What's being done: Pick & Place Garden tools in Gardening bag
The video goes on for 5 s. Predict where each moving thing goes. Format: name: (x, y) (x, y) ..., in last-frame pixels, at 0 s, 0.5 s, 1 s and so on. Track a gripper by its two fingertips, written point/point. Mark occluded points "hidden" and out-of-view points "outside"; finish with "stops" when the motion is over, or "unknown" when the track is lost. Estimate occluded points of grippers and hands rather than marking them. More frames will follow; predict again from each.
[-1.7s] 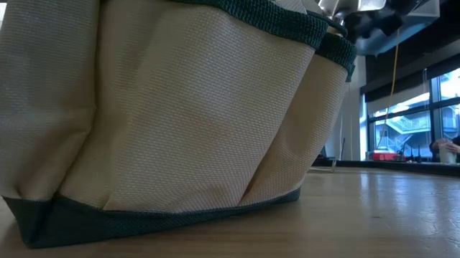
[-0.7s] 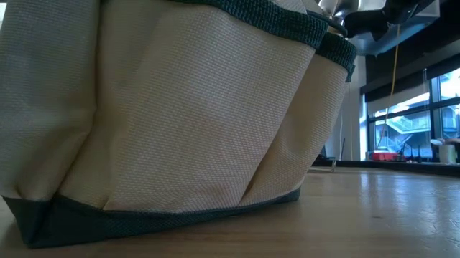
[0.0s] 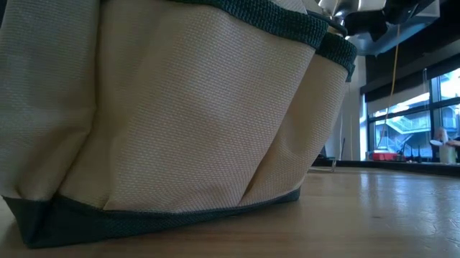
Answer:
right gripper: (338, 32)/(334, 21) (338, 32)/(334, 21) (338, 32)/(334, 21) (338, 32)/(334, 21) (338, 32)/(334, 21) (338, 32)/(334, 21) (345, 26)/(336, 14) outside outside (346, 36)/(338, 23) outside

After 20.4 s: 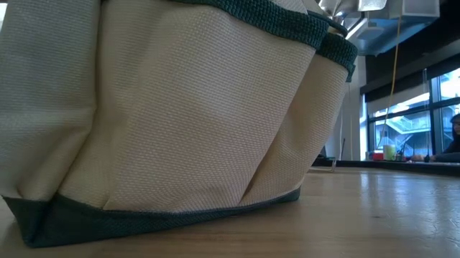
beige gardening bag with green trim: (169, 108) (169, 108) (170, 108) (173, 108) (174, 108) (176, 109) (185, 109) (177, 108) (175, 104) (182, 101) (195, 110)

